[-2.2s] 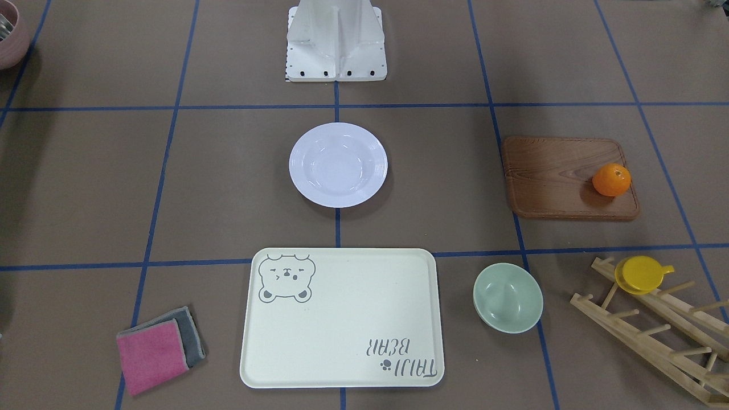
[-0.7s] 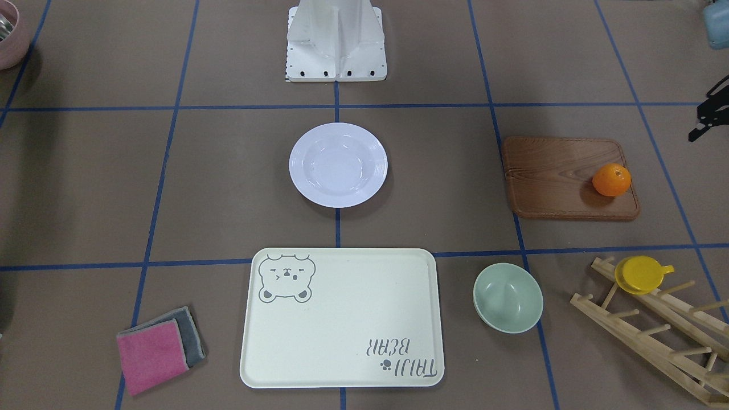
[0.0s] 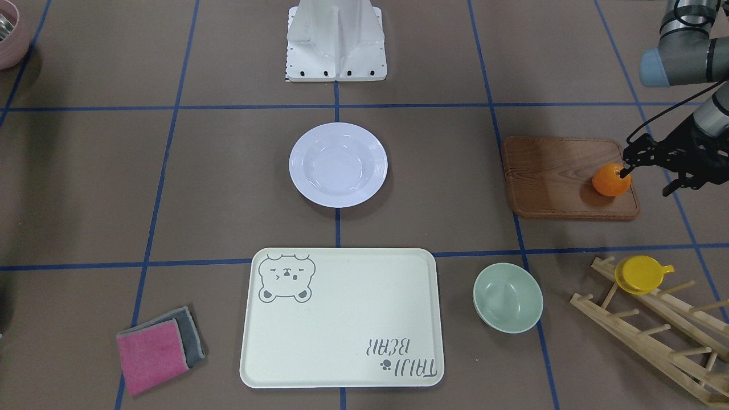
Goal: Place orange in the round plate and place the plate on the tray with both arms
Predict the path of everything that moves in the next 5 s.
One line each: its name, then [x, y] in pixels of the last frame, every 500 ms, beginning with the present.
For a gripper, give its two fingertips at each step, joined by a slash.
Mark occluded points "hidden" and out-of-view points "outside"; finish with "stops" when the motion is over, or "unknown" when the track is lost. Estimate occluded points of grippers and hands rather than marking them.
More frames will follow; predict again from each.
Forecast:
orange: [612, 180] [612, 180] [612, 180] [610, 179] [604, 177] [529, 173] [439, 170] [355, 166] [349, 168] [342, 169] [339, 170]
robot's left gripper: [664, 193]/[624, 176] [648, 194]/[610, 179] [633, 192]/[596, 178] [627, 188]/[591, 174] [617, 185]/[588, 173] [586, 192]/[554, 182] [465, 185]/[431, 180] [370, 169]/[337, 169] [352, 173]/[321, 173] [355, 166]/[317, 164] [407, 147]/[364, 139]

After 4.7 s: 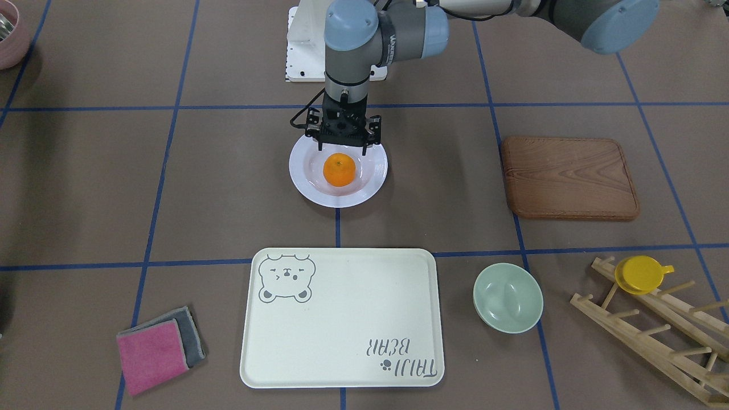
orange: [339, 170] [339, 170] [339, 170] [339, 170] [339, 170] [339, 170] [339, 170] [339, 170] [339, 170] [344, 174] [351, 182]
robot's left gripper: [363, 156]/[324, 151] [465, 150]/[421, 139] [639, 165]/[587, 149] outside outside outside stops
robot's right gripper: outside outside [15, 147]/outside [102, 150]/[59, 165] [187, 144]/[152, 153] [260, 128]/[232, 131] [305, 132]/[282, 131] [316, 144]/[293, 143] [319, 151]/[300, 149] [320, 155]/[307, 154] [315, 157]/[310, 157]

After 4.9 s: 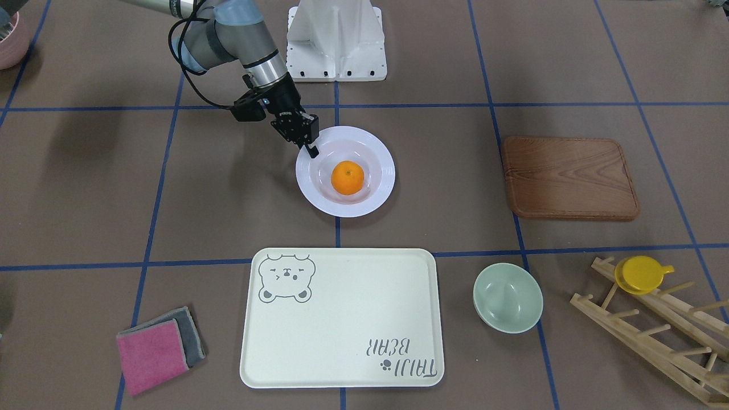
orange: [347, 178] [359, 193] [371, 208] [382, 224] [370, 265] [356, 308] [349, 331] stops
white round plate: [345, 171] [352, 184] [359, 197] [366, 210] [359, 251] [350, 294] [345, 318] stops
robot's right gripper: [316, 157]/[310, 156] [317, 154]/[313, 154] [319, 148]/[318, 149] [332, 180]/[332, 180] [332, 263]/[332, 263] [321, 282]/[318, 281] [317, 237]/[290, 237] [253, 222]/[208, 224] [101, 218]/[47, 232] outside outside

